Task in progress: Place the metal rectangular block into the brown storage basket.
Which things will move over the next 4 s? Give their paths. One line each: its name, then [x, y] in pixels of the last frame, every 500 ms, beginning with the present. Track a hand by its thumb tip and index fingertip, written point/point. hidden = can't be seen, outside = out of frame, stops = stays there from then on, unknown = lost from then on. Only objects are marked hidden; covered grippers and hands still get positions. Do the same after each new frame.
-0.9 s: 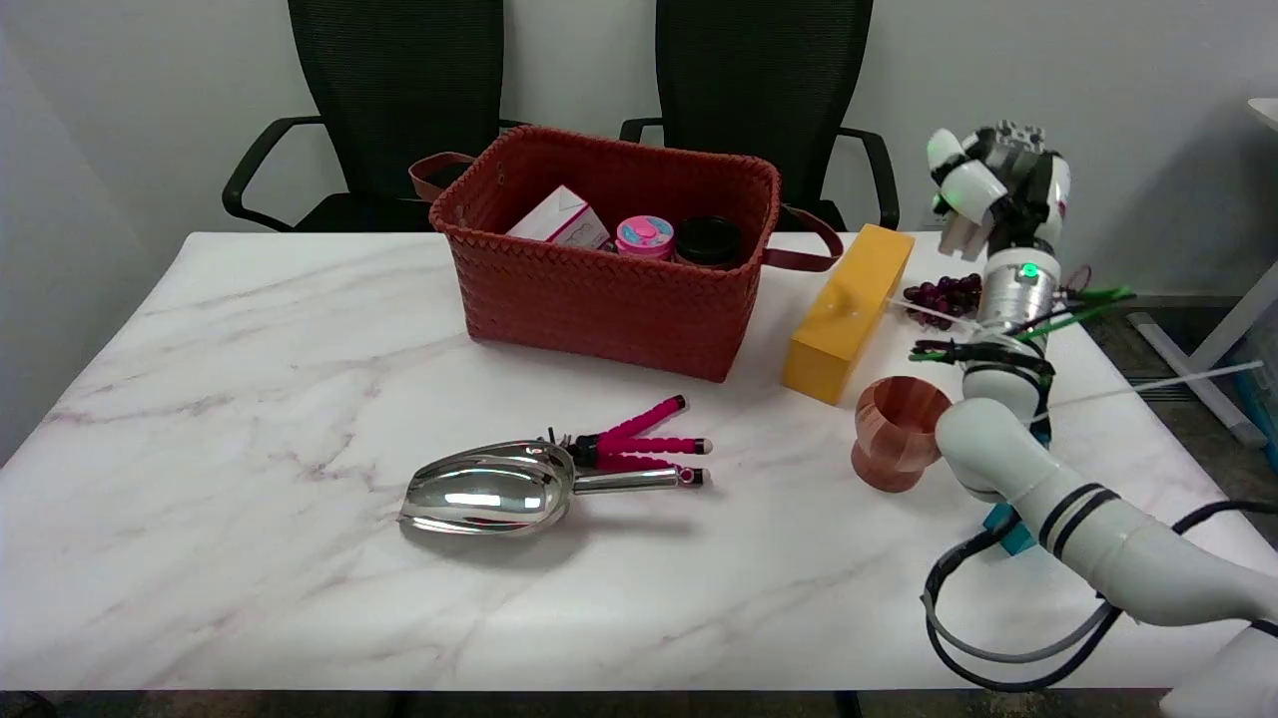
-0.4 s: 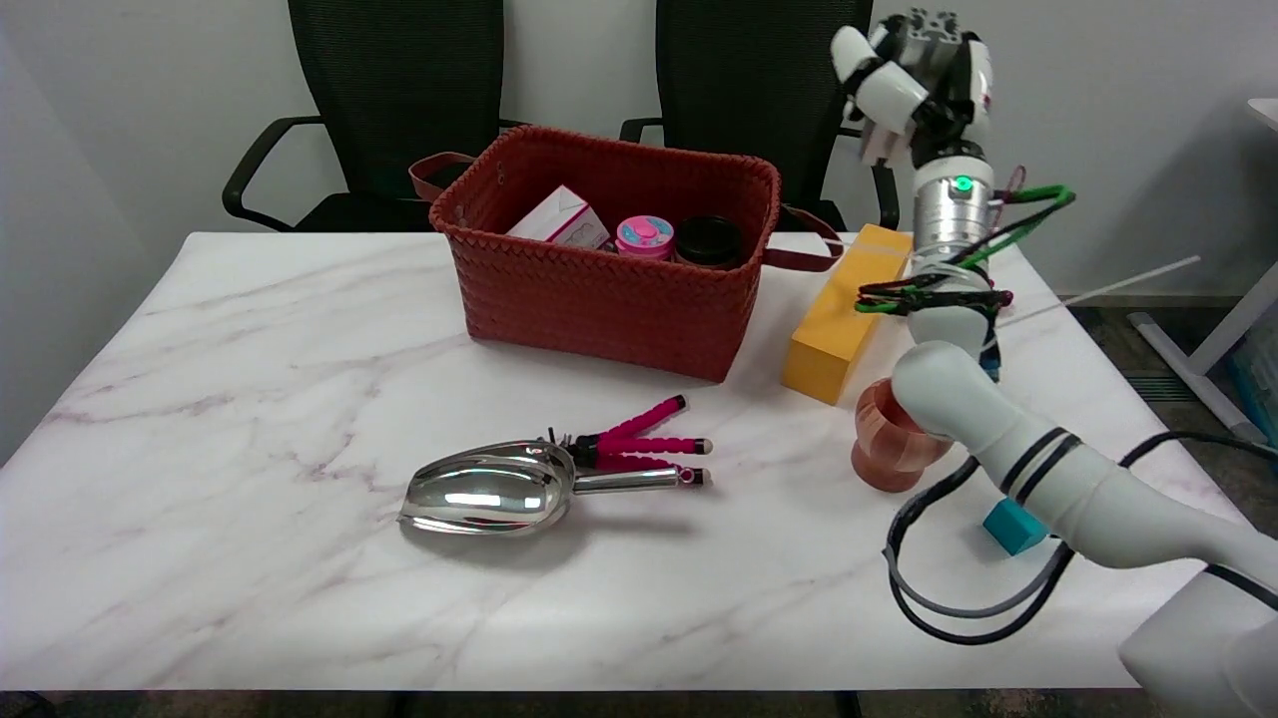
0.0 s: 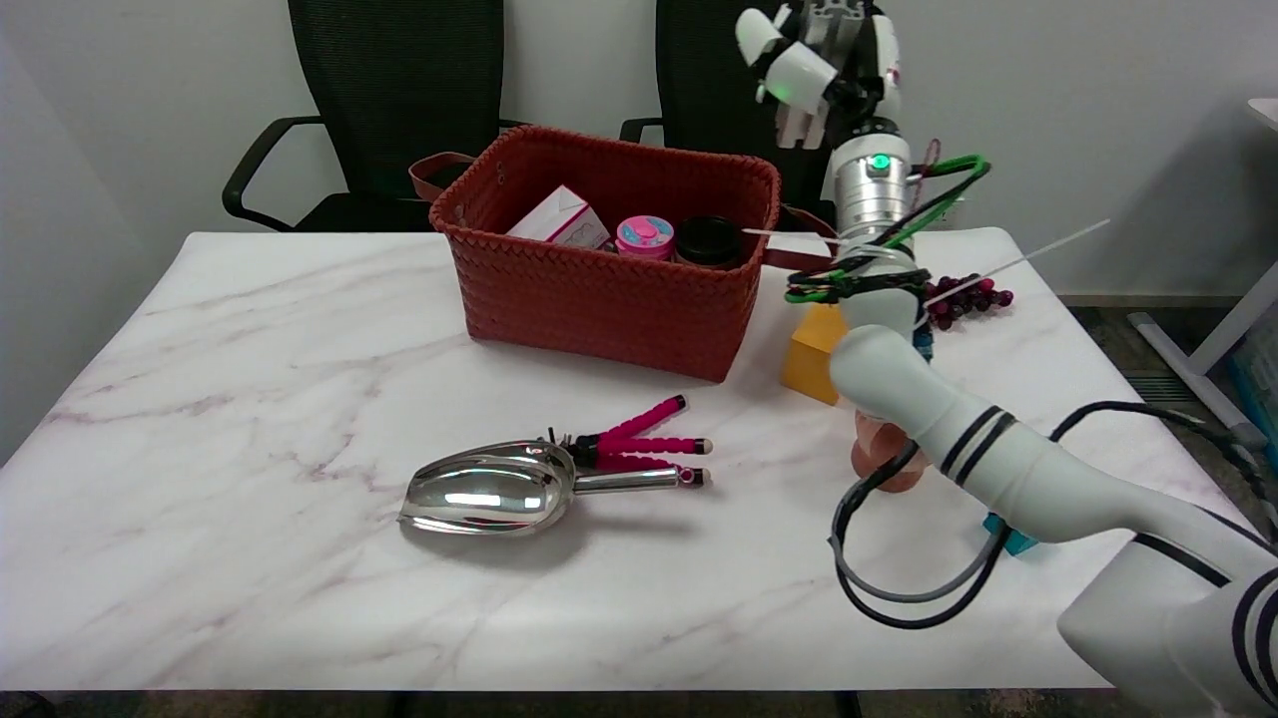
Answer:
metal rectangular block: [819, 70] [723, 94] [661, 144] [648, 186] [646, 207] [662, 236] [678, 264] [688, 274] [691, 273]
five-fingered robot hand: [751, 20]/[795, 12] [657, 56]/[697, 46] [597, 114]/[631, 98] [586, 154]/[619, 137] [586, 165]/[613, 144] [599, 143]/[625, 106] [612, 121]/[636, 67] [697, 100]/[751, 21] [850, 130]/[942, 11]

